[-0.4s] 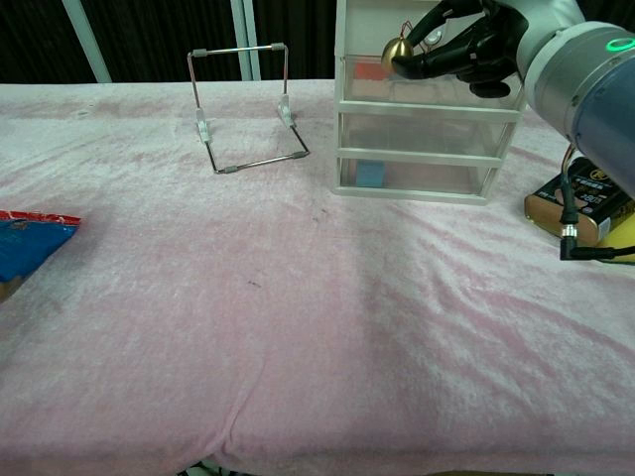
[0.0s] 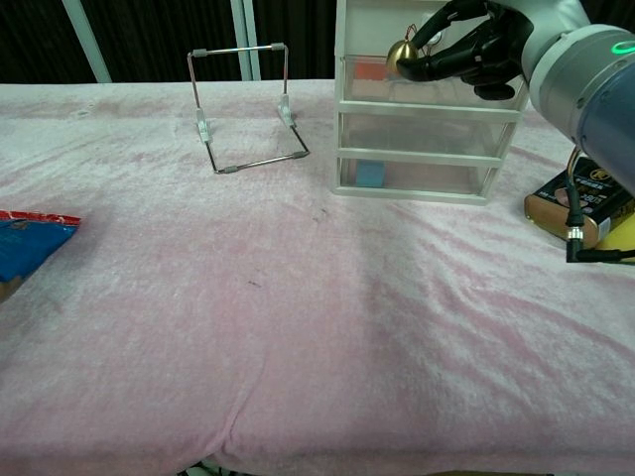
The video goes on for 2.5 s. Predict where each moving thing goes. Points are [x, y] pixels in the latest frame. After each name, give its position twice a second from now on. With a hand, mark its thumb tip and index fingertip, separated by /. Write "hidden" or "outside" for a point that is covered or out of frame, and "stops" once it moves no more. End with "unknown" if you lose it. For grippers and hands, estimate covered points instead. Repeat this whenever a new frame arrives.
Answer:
small brass bell with red string: [402, 59] [399, 63] [392, 85] [384, 128] [390, 145] [395, 152]
robot hand: [399, 65]/[413, 44] [396, 70]/[409, 49] [389, 93]/[402, 72] [379, 121]/[393, 82] [387, 137]/[409, 71] [395, 144]/[423, 62]

